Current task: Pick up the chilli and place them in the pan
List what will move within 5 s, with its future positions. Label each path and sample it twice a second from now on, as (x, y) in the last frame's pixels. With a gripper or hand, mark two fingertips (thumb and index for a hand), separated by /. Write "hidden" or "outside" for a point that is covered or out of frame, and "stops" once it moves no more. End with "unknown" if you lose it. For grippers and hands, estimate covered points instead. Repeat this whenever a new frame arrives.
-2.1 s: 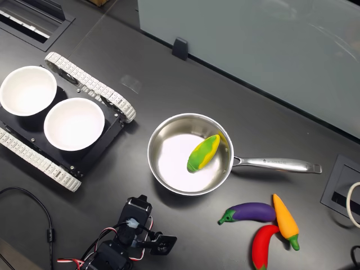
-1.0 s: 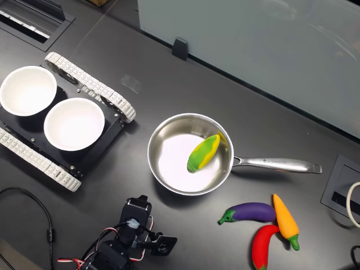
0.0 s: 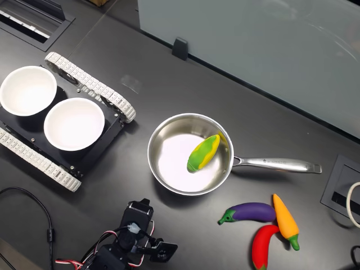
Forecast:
black robot gripper: (146, 199)/(145, 202) (146, 196)/(144, 200) (158, 194)/(156, 197) (180, 193)/(177, 197) (207, 202)/(204, 205) (235, 212)/(232, 215) (257, 219)/(255, 222) (268, 222)/(265, 229) (266, 223)/(265, 239) (264, 224)/(264, 249) (262, 225)/(264, 255)

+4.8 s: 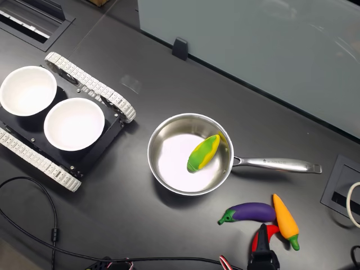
red chilli pepper: (263, 248) (263, 247) (264, 246) (263, 248) (260, 254) (259, 244) (257, 223) (247, 201) (222, 178) (197, 155) (179, 158)
black robot gripper: (263, 224)/(264, 255) (260, 227)/(264, 254) (258, 230)/(265, 252) (256, 235)/(264, 253) (257, 243)/(261, 258) (262, 235)/(261, 247) (270, 217)/(264, 227) (264, 197)/(256, 205) (238, 172)/(231, 181) (212, 147)/(206, 157) (192, 151)/(187, 161)

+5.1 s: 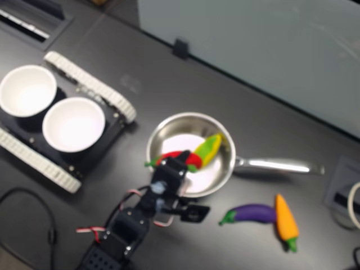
red chilli pepper: (175, 159) (172, 153) (176, 156) (184, 167) stops
black robot gripper: (188, 151)/(183, 161) (191, 141)/(183, 158) (186, 135)/(175, 160) (177, 150)/(166, 173) (156, 167)/(148, 188) (146, 178)/(140, 194) (141, 186)/(138, 196) (141, 195)/(139, 199) stops

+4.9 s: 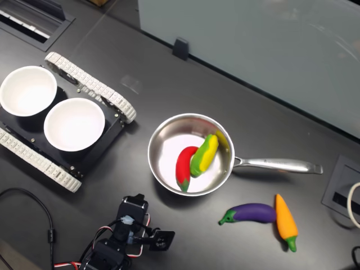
red chilli pepper: (184, 167) (184, 167) (184, 167) (184, 167) (184, 167) (184, 167) (185, 166) (196, 162) (224, 170) (265, 204) (272, 213)
green and yellow toy vegetable: (204, 155) (204, 155) (204, 155) (204, 155) (204, 155) (204, 155) (204, 156) (200, 152) (181, 151) (174, 153) (175, 153)
orange toy carrot: (286, 222) (286, 222) (286, 222) (286, 222) (286, 222) (286, 222) (286, 222) (286, 222) (286, 222) (286, 233) hidden
purple toy eggplant: (249, 213) (249, 213) (249, 213) (249, 213) (249, 213) (249, 213) (249, 213) (249, 213) (249, 213) (245, 221) (238, 237)
human hand: outside outside outside outside outside outside (195, 163)/(180, 144) (208, 163)/(188, 145) (240, 178)/(219, 160) (280, 213)/(269, 192) (297, 215)/(286, 198)

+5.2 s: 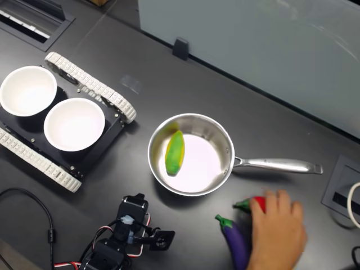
red chilli pepper: (264, 208) (263, 215) stops
green and yellow toy vegetable: (175, 153) (173, 153) (175, 152) (201, 175) (255, 233) (278, 256) stops
orange toy carrot: hidden (262, 216) (211, 160) (208, 165) (200, 171) (195, 176) stops
human hand: (298, 205)/(283, 192) (272, 220)/(263, 203) (204, 166)/(187, 147) (211, 183)/(194, 169) (265, 245)/(251, 235) outside outside outside outside outside outside

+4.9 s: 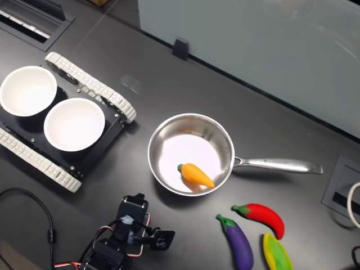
black robot gripper: (141, 195)/(139, 198) (141, 195)/(139, 198) (141, 195)/(139, 198) (139, 194)/(138, 198) (137, 194)/(136, 197) (137, 194)/(136, 197) (137, 194)/(136, 197) (137, 194)/(136, 197) (137, 194)/(136, 197) (135, 193)/(134, 196) (130, 192)/(129, 195)

